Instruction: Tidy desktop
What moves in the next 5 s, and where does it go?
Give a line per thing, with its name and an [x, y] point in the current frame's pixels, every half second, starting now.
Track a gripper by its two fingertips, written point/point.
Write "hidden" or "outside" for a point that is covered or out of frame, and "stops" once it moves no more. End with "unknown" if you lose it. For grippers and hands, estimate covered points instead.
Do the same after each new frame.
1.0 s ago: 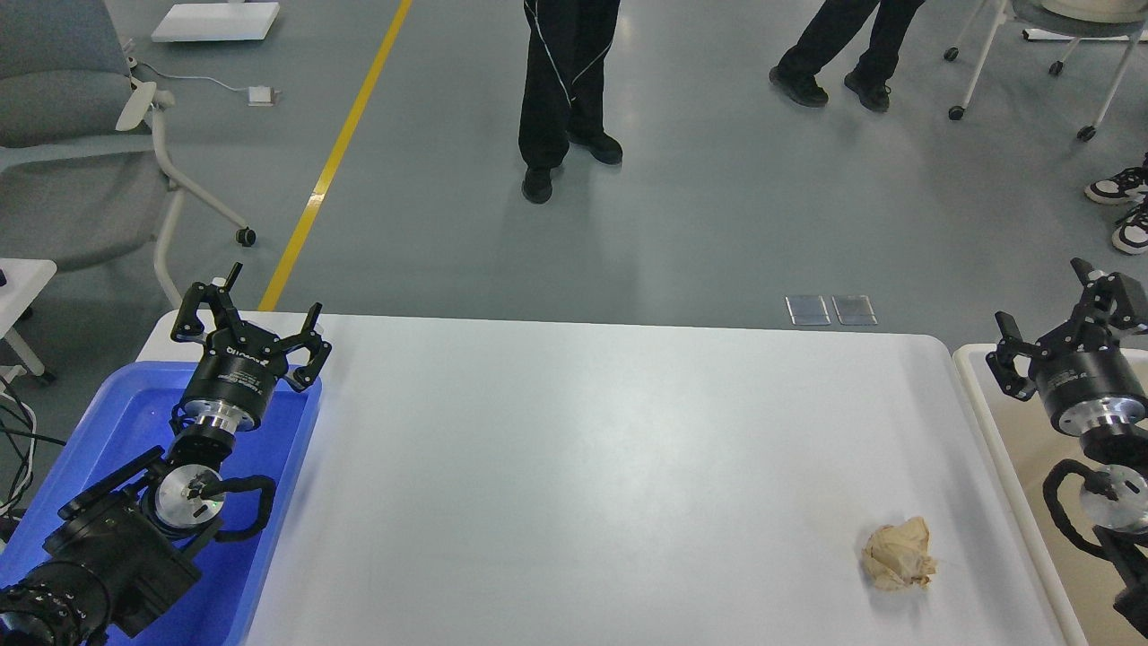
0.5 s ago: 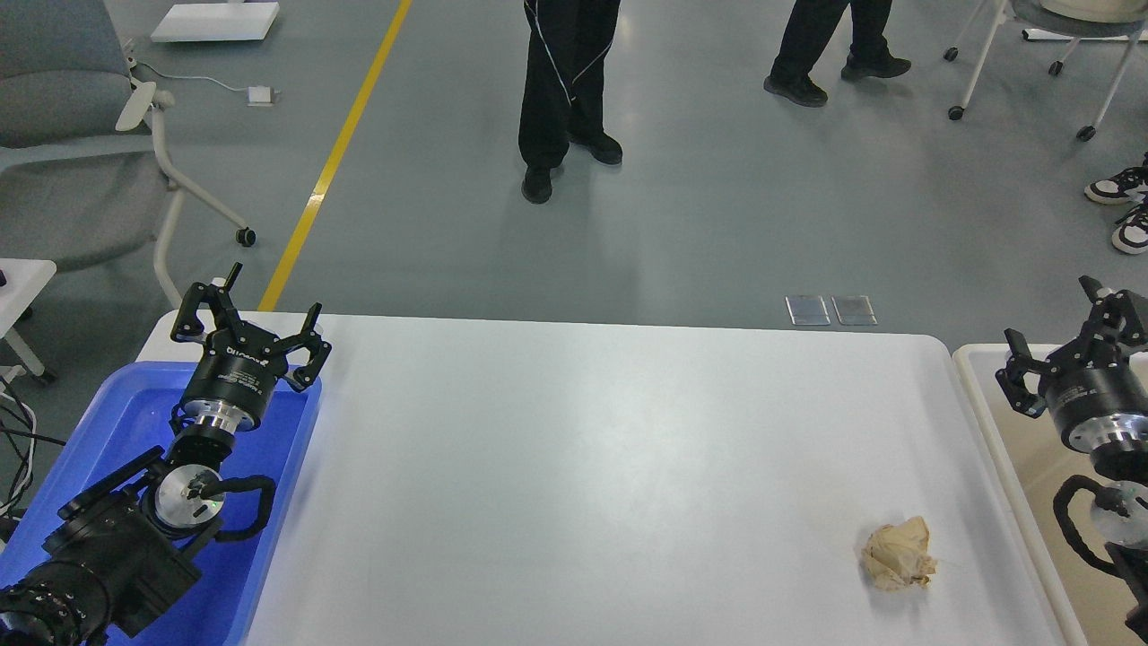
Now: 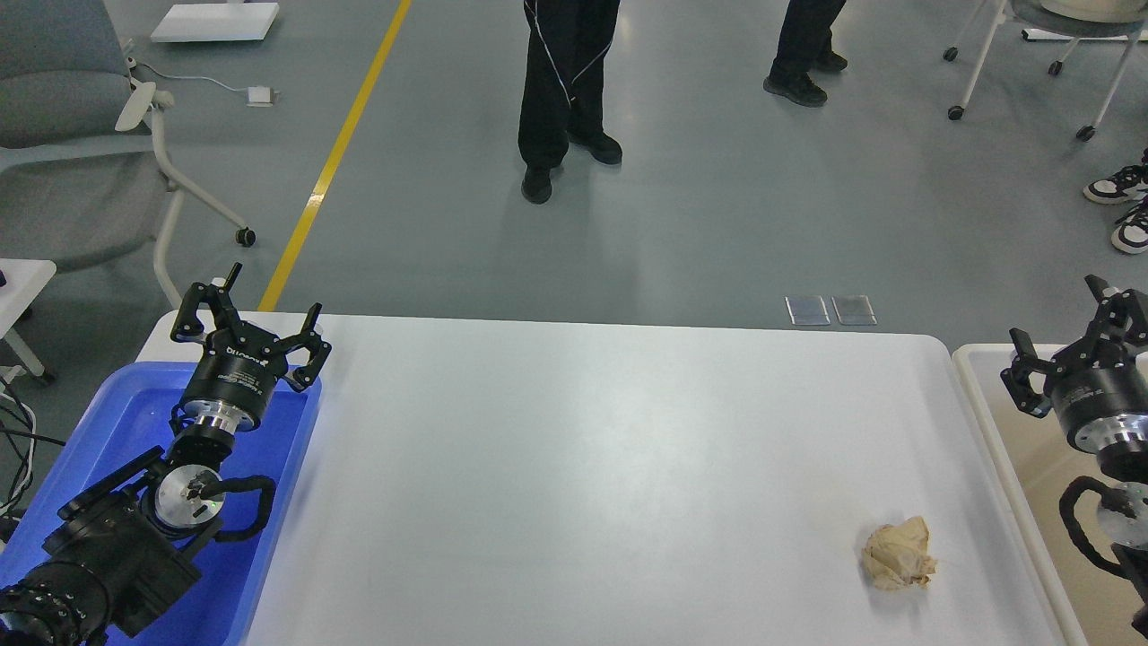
robot's right gripper: [1110, 278]/[1036, 325] [1112, 270]/[1037, 317] [1112, 268]/[1037, 315] outside/[1104, 302] [1032, 259]/[1054, 305] [948, 450]/[1003, 429] [909, 517]/[954, 479] [866, 529]/[908, 490] [853, 543]/[894, 505] [854, 553]/[896, 517] [878, 552]/[878, 552]

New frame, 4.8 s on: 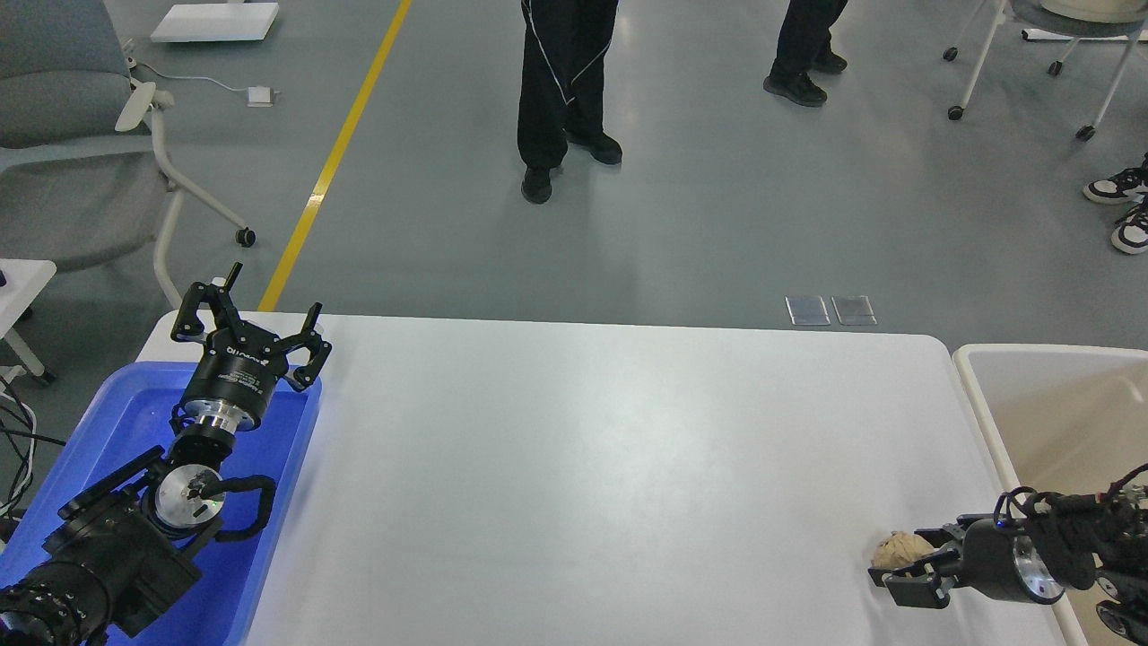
crumpled brown paper ball: [902, 558] [903, 509] [909, 426] [950, 285] [1020, 201] hidden hidden hidden hidden hidden hidden
robot's right gripper: [860, 556]/[883, 536] [886, 543]/[886, 543] [870, 432]/[870, 432] [910, 225]/[910, 225] [1018, 171]/[1018, 171] outside outside outside outside outside outside/[1136, 153]

